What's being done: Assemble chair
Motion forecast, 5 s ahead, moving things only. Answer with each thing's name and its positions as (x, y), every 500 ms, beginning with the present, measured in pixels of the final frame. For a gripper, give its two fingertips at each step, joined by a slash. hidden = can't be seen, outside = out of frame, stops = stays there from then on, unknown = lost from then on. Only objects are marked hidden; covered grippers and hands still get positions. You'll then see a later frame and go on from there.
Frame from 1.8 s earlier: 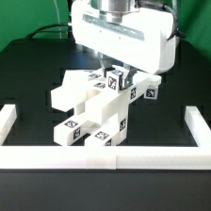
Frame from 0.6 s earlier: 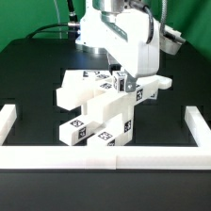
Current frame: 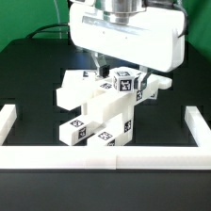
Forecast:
white chair assembly: (111, 106) (111, 106) (111, 106) (110, 106) (110, 106) (110, 106) (114, 105) (116, 104) stops
gripper: (107, 76)/(136, 87) (103, 79)/(141, 84) (102, 81)/(141, 82) (105, 82)/(138, 81) (113, 82)/(130, 82) (114, 81)/(130, 83) (115, 80)/(130, 84) (118, 79)/(130, 85) (112, 77)/(139, 87) (106, 79)/(142, 84) (103, 81)/(142, 82)

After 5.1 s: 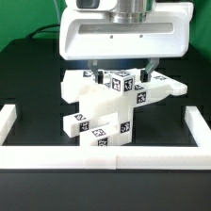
white tagged cube nut: (122, 81) (122, 81) (119, 82) (117, 83) (115, 83) (113, 83) stops
gripper: (103, 82)/(141, 81) (101, 85)/(134, 78) (109, 83)/(123, 80) (108, 82)/(124, 81) (106, 81)/(125, 82) (97, 73)/(135, 75) (97, 62)/(135, 64) (111, 54)/(148, 55) (117, 54)/(152, 54) (135, 61)/(167, 61) (136, 63)/(168, 64)

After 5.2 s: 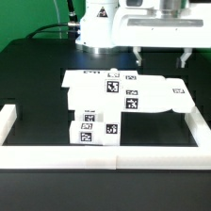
gripper: (147, 67)/(179, 67) (149, 67)/(180, 68) (143, 69)/(172, 70) (139, 75)/(168, 76) (139, 85)/(166, 87) (137, 90)/(165, 92) (136, 92)/(163, 94) (135, 93)/(162, 95) (143, 93)/(155, 94) (143, 93)/(155, 94) (142, 79)/(154, 80)

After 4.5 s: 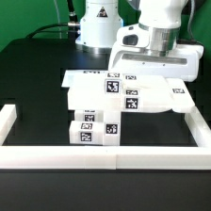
white tagged cube nut: hidden hidden (148, 65) (145, 59) (143, 55) (136, 48) (126, 41) (121, 45) (118, 48) (115, 51) (115, 54)
gripper: (143, 93)/(155, 94) (142, 79)/(154, 80) (143, 71)/(156, 71) (139, 61)/(152, 61) (133, 59)/(147, 58) (129, 52)/(143, 52) (119, 46)/(135, 45) (112, 51)/(127, 50) (110, 53)/(126, 51) (107, 56)/(122, 55) (106, 60)/(121, 59)

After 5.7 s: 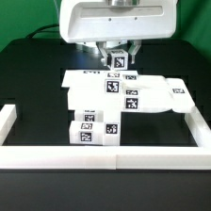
white tagged cube nut: (118, 60) (119, 62) (117, 62) (116, 62) (116, 62) (116, 62) (115, 63) stops
gripper: (111, 64)/(126, 63) (111, 66)/(126, 65) (109, 66)/(124, 65) (108, 66)/(123, 65) (108, 66)/(123, 65) (108, 67)/(123, 66) (107, 67)/(122, 67) (107, 67)/(122, 67) (108, 67)/(123, 66) (108, 67)/(123, 67) (107, 70)/(121, 69)

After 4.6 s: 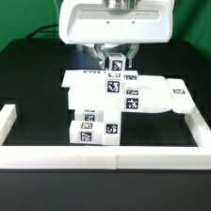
white tagged cube nut: (116, 63) (116, 64) (115, 66) (113, 66) (112, 66) (112, 66) (112, 66) (113, 66) (115, 66) (117, 66) (119, 66)
gripper: (108, 67)/(122, 67) (107, 70)/(121, 69) (107, 70)/(121, 69) (104, 70)/(119, 70) (103, 70)/(118, 70) (103, 70)/(118, 70) (104, 69)/(119, 70) (105, 69)/(120, 70) (108, 69)/(121, 71) (112, 69)/(122, 72) (110, 68)/(126, 73)

